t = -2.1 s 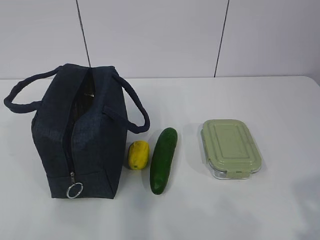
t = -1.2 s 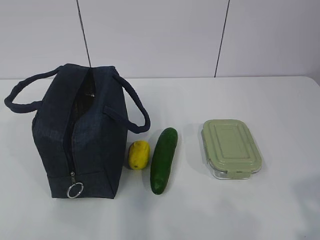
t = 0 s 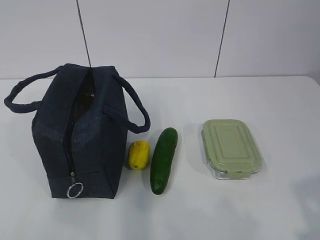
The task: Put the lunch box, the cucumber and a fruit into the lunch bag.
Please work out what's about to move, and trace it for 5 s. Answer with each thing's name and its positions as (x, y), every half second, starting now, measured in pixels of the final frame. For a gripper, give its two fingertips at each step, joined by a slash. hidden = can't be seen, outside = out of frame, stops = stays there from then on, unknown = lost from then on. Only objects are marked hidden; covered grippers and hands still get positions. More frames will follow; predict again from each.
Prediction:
robot's right gripper: outside outside outside outside (313, 154)/outside (274, 124)/(295, 126) (272, 125)/(284, 131) (272, 119)/(282, 129) (265, 128)/(276, 140) (262, 120)/(272, 134) (262, 121)/(272, 134)

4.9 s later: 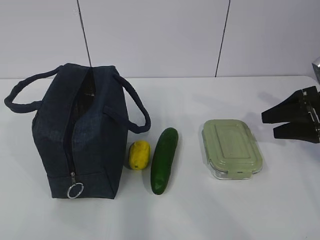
robot's right gripper: (262, 119)/(273, 133) (258, 127)/(267, 140) (254, 130)/(264, 143) (253, 129)/(263, 142) (253, 127)/(262, 140) (253, 127)/(262, 140) (253, 128)/(262, 141) (248, 130)/(257, 143) (244, 141)/(253, 155) (242, 141)/(251, 154) (238, 142)/(247, 155)

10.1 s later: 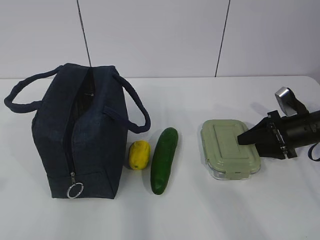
green-lidded glass lunch box: (230, 149) (230, 149) (230, 149) (230, 149) (230, 147) (231, 145) (231, 142) (231, 142) (231, 142) (232, 135) (228, 128)
robot's right gripper: (239, 142)/(246, 152) (240, 143)/(246, 152) (240, 143)/(246, 152) (240, 143)/(246, 152) (239, 142)/(246, 151) (239, 141)/(246, 151) (240, 136)/(247, 146) (240, 136)/(248, 146) (241, 135)/(248, 146) (242, 128)/(249, 139) (236, 121)/(243, 133)

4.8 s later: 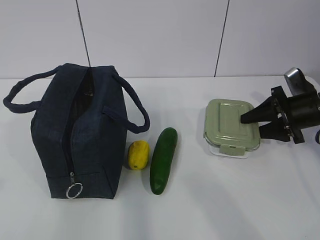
green-lidded glass lunch box: (231, 128) (224, 125) (225, 117) (223, 113) (222, 107) (212, 95) (202, 85) (193, 76) (193, 76) (183, 79) (147, 59)
robot's left gripper: outside outside outside outside outside/(2, 62) (25, 77)/(38, 70) (33, 81)/(45, 75) (44, 83)/(57, 79) (52, 96)/(64, 91) (58, 97)/(59, 97) (60, 97)/(60, 97)
robot's right gripper: (242, 122)/(249, 133) (235, 117)/(242, 128) (236, 110)/(243, 123) (233, 105)/(241, 118) (234, 100)/(241, 113) (233, 83)/(240, 96) (209, 71)/(217, 85) (205, 69)/(212, 83) (204, 68)/(212, 83) (197, 70)/(204, 85) (161, 50)/(170, 66)

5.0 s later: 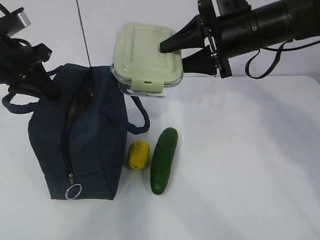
green-lidded glass lunch box: (147, 59) (122, 63) (96, 67) (110, 95) (117, 108) (109, 117) (106, 119) (102, 122) (97, 128) (94, 131) hidden
navy fabric lunch bag: (78, 132) (82, 133) (86, 135) (95, 134) (100, 133) (102, 133) (102, 132) (99, 131) (96, 131) (93, 130) (88, 130)
yellow lemon: (139, 155) (140, 155) (140, 155) (150, 157) (155, 157) stops
green cucumber: (163, 160) (163, 160) (163, 160) (171, 161) (176, 161) stops
robot's left gripper: (60, 97)/(60, 97) (63, 96)/(63, 95) (69, 98)/(69, 98) (73, 95)/(73, 95) (78, 91)/(78, 91) (81, 89)/(81, 89) (81, 89)/(81, 89) (81, 90)/(81, 90) (77, 93)/(77, 93) (69, 94)/(69, 94) (67, 93)/(67, 93)
robot's right gripper: (161, 50)/(170, 66) (135, 60)/(144, 78) (114, 57)/(123, 74) (123, 84)/(134, 98) (129, 96)/(142, 107) (114, 113)/(128, 123) (112, 111)/(125, 120) (105, 104)/(121, 115) (103, 109)/(119, 120) (119, 77)/(132, 90) (99, 57)/(112, 74)

